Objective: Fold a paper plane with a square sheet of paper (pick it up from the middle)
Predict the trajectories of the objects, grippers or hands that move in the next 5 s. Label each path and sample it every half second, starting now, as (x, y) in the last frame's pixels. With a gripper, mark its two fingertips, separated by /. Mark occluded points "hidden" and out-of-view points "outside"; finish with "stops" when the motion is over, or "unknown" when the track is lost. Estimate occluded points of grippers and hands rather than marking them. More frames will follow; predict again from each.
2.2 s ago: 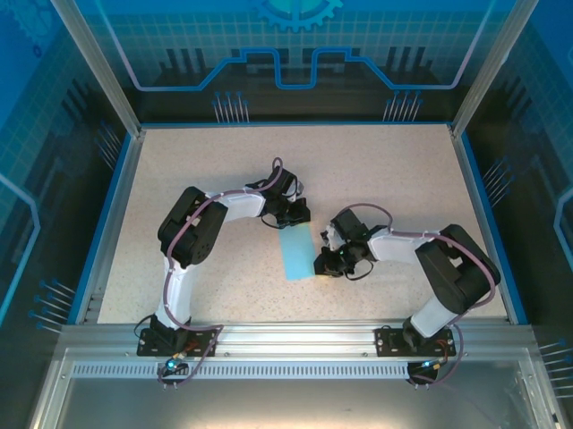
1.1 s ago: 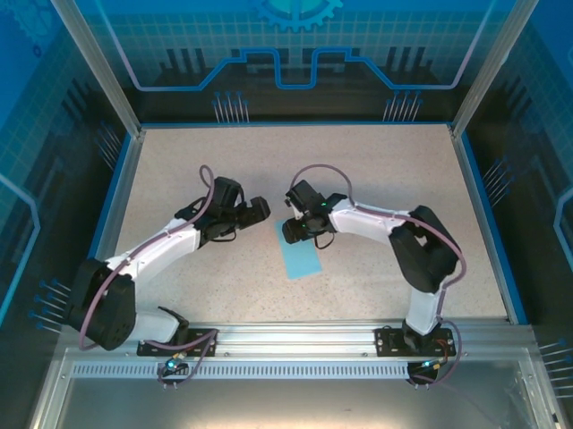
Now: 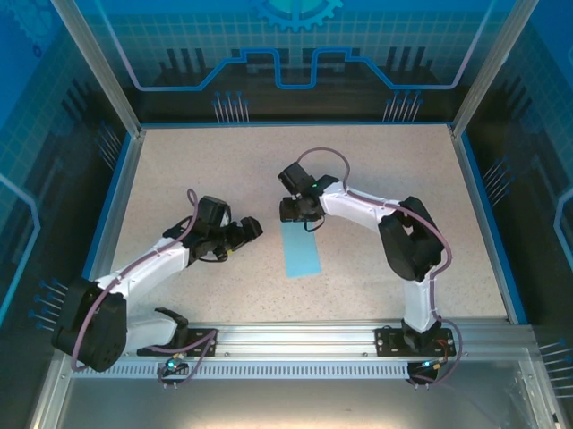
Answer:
robot's left gripper: (236, 246)/(258, 232) (258, 258)/(277, 246) (277, 270)/(294, 259) (288, 269)/(304, 260) (287, 270)/(304, 261) (293, 263)/(310, 256) (294, 253)/(311, 248) (296, 239)/(306, 237) (293, 246)/(293, 246) (295, 240)/(295, 240) (293, 246)/(301, 243)
robot's right gripper: (287, 216)/(302, 215) (295, 220)/(309, 219) (298, 216)/(311, 218) (298, 216)/(311, 218) (299, 216)/(311, 218) (299, 216)/(311, 219) (299, 216)/(311, 219) (298, 216)/(311, 219) (305, 213)/(316, 215) (310, 236)/(314, 237) (309, 246)/(312, 247)

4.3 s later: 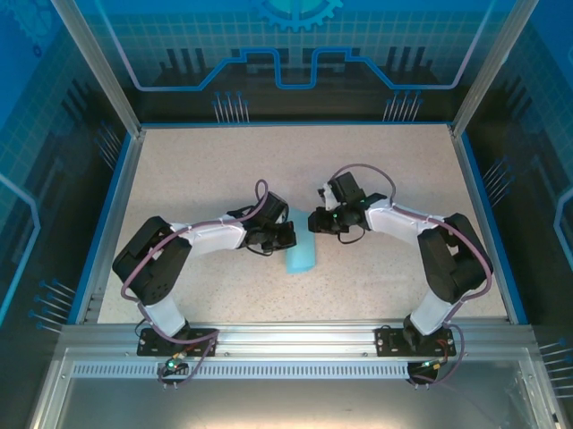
robot's left gripper: (292, 243)/(292, 243) (294, 242)/(299, 241) (295, 256)/(302, 254) (303, 248)/(308, 246) (302, 248)/(311, 244) (302, 247)/(314, 241) (302, 246)/(312, 240) (302, 245)/(310, 241) (302, 242)/(310, 238) (305, 245)/(310, 242) (307, 250)/(310, 248)
robot's right gripper: (310, 227)/(315, 228) (310, 244)/(313, 245) (309, 246)/(312, 247) (309, 247)/(311, 247) (314, 243)/(317, 244) (320, 245)/(327, 247) (318, 244)/(326, 245) (316, 240)/(318, 240) (313, 240)/(313, 240) (311, 239)/(312, 239) (313, 246)/(313, 246)

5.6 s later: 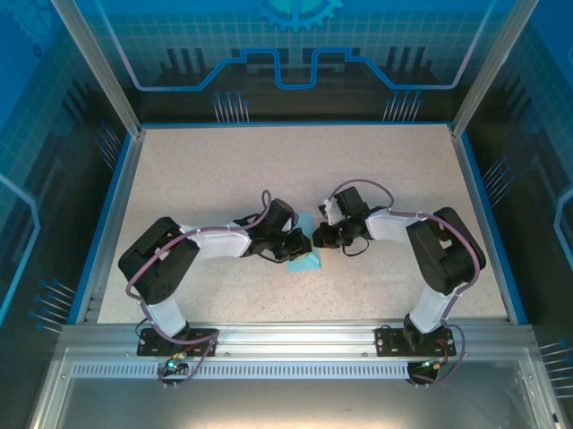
robot's right gripper: (313, 243)/(314, 243) (314, 243)/(314, 243) (313, 242)/(313, 242) (312, 242)/(313, 242) (313, 242)/(314, 242) (313, 242)/(315, 243) (315, 231)/(319, 231) (316, 257)/(318, 257) (317, 262)/(319, 262) (320, 263)/(321, 263) (314, 260)/(316, 260)

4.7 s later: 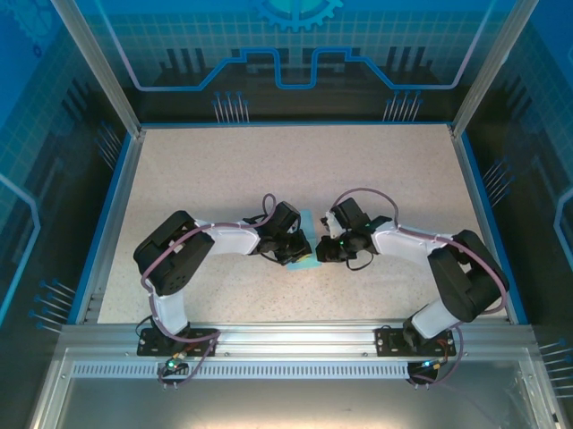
robot's left gripper: (307, 255)/(308, 255) (307, 255)/(308, 255) (307, 253)/(310, 251) (302, 248)/(304, 247) (301, 249)/(302, 248) (300, 248)/(302, 247) (287, 238)/(288, 237) (290, 226)/(292, 225) (293, 244)/(294, 244) stops
robot's right gripper: (318, 258)/(320, 258) (315, 264)/(316, 264) (316, 264)/(317, 264) (314, 263)/(316, 263) (307, 252)/(309, 252) (311, 257)/(312, 257) (311, 257)/(312, 257) (311, 257)/(312, 257) (311, 257)/(312, 258) (301, 249)/(302, 249) (308, 259)/(309, 259)

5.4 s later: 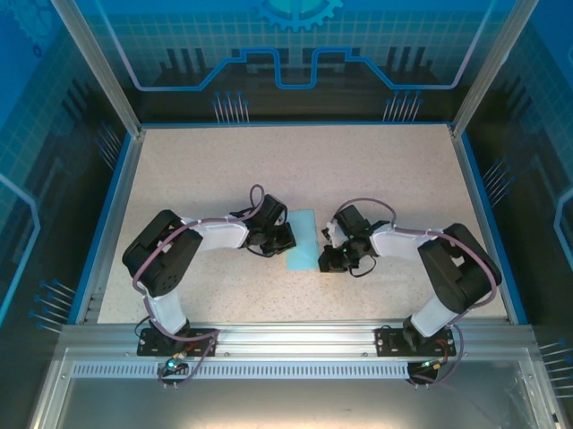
light blue folded paper: (302, 240) (302, 239) (302, 239) (302, 240) (302, 240) (301, 240) (300, 240) (267, 226) (235, 215) (254, 231) (269, 236)
robot's left gripper: (291, 246)/(291, 246) (292, 235)/(299, 231) (287, 244)/(294, 240) (288, 248)/(297, 242) (290, 249)/(299, 243) (294, 244)/(302, 239) (299, 239)/(299, 239) (272, 220)/(272, 220) (247, 217)/(247, 217) (271, 233)/(273, 233) (281, 239)/(292, 241)
robot's right gripper: (321, 270)/(321, 270) (313, 238)/(316, 238) (307, 238)/(310, 238) (313, 240)/(315, 240) (313, 240)/(315, 240) (312, 240)/(315, 240) (316, 231)/(324, 233) (335, 218)/(358, 221) (341, 219)/(367, 225) (352, 224)/(377, 235) (356, 226)/(380, 239)

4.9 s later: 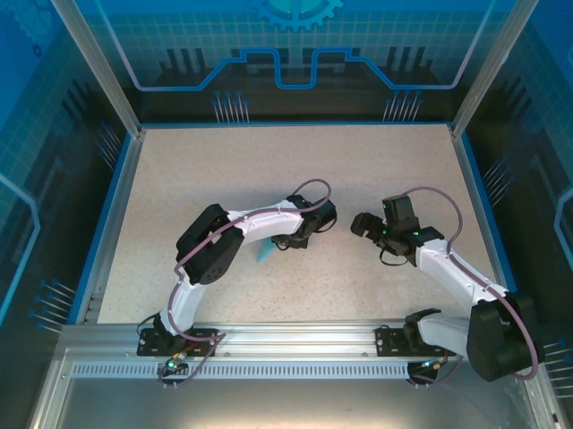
light blue folded paper: (267, 236) (276, 235) (282, 235) (282, 235) (281, 236) (281, 234) (281, 234) (283, 237) (283, 240) (284, 242) (284, 245)
robot's left gripper: (278, 238)/(286, 240) (290, 223)/(311, 225) (253, 239)/(273, 230) (255, 247)/(273, 237) (254, 245)/(272, 234) (253, 244)/(272, 233) (263, 239)/(276, 231) (276, 241)/(281, 238) (274, 245)/(278, 243) (274, 245)/(279, 242) (273, 238)/(277, 235)
robot's right gripper: (357, 226)/(381, 238) (344, 228)/(368, 239) (296, 243)/(317, 249) (283, 253)/(296, 258) (280, 256)/(292, 261) (280, 257)/(290, 262) (290, 256)/(290, 256) (298, 258)/(298, 258) (299, 256)/(303, 258) (302, 255)/(302, 255) (308, 261)/(308, 261)

